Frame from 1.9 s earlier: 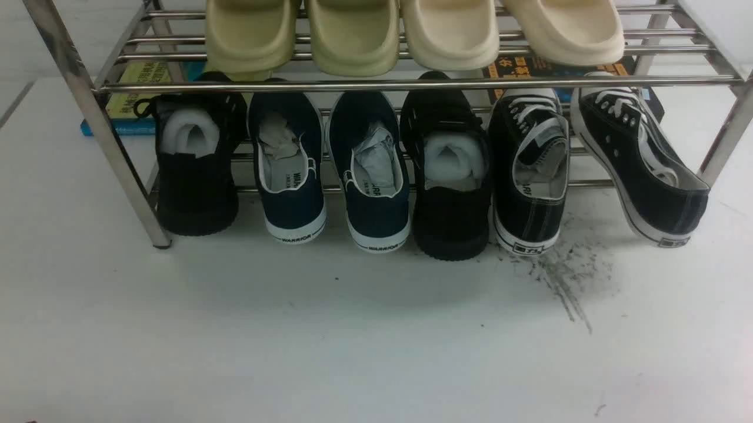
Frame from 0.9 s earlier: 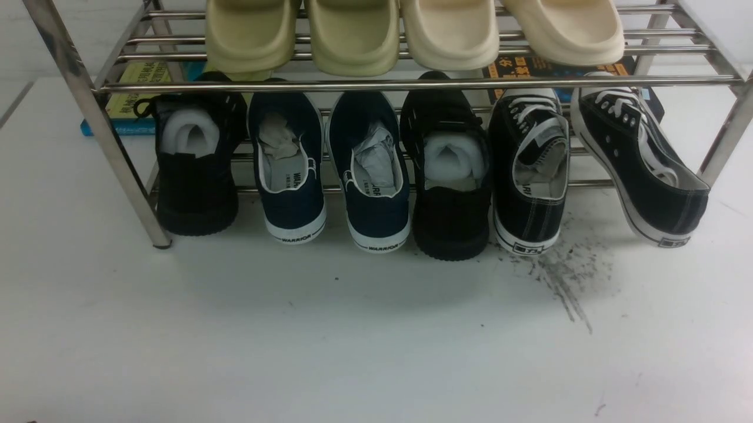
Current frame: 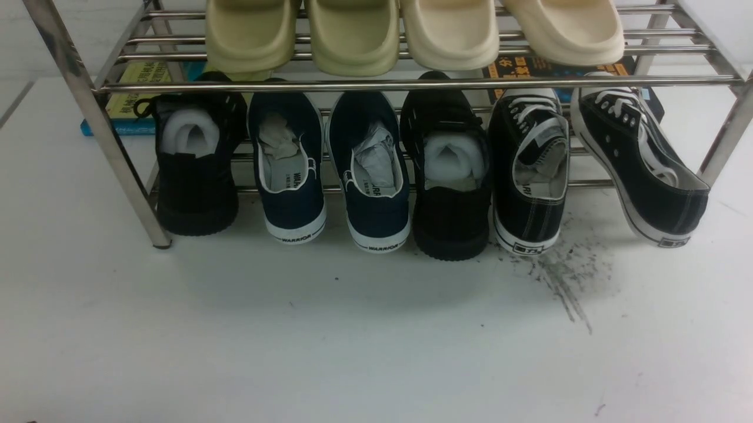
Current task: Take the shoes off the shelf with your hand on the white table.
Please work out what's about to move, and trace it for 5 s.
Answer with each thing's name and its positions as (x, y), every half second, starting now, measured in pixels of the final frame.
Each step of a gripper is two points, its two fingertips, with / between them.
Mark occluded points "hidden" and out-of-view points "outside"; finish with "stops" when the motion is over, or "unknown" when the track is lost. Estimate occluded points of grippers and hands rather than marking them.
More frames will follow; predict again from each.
black canvas sneaker with white laces: (531, 169) (531, 169) (531, 169) (531, 169) (531, 169) (531, 169) (534, 170) (566, 180) (624, 243) (565, 385) (469, 370)
robot's right gripper: outside outside outside (569, 251)/(578, 248) (515, 171)/(546, 172) (487, 169)/(516, 174) (493, 175)/(515, 177) (535, 176)/(536, 176) (603, 215)/(604, 215) outside outside

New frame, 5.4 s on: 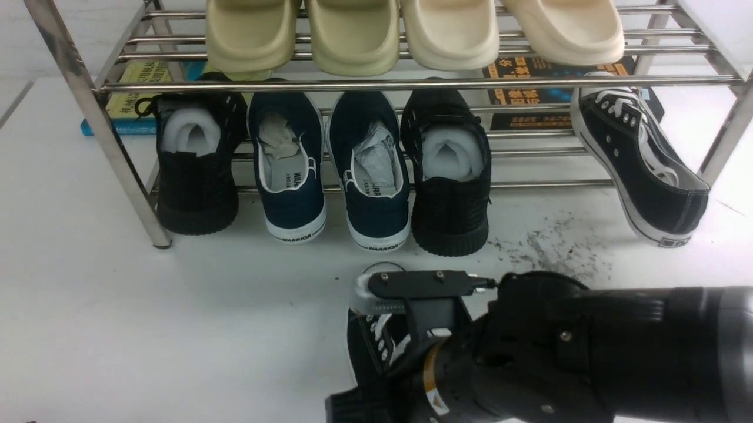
black canvas sneaker with white laces: (640, 162) (640, 162) (640, 162) (640, 162) (640, 162) (640, 162) (640, 162) (641, 162) (677, 179) (686, 274) (627, 333)
robot's right gripper: (365, 419)/(368, 419) (340, 401)/(353, 401) (382, 349)/(446, 347) (695, 310)/(695, 310) (660, 231)/(670, 230) (613, 196)/(657, 187) (600, 182)/(642, 172) (600, 199)/(637, 186) (666, 204)/(668, 204) (683, 288)/(686, 288) outside

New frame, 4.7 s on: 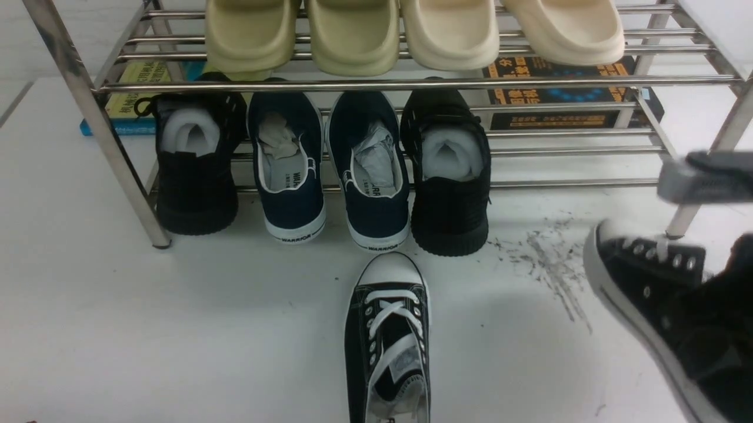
black canvas sneaker with white laces: (676, 329) (594, 335) (512, 341) (491, 340) stops
robot's right gripper: (663, 355)/(666, 355) (513, 409)/(515, 409) (448, 405)/(450, 405) (435, 381)/(439, 381) (411, 391)/(457, 382) (546, 282)/(547, 281) outside (705, 350)/(706, 350) (704, 352)/(706, 351) outside outside

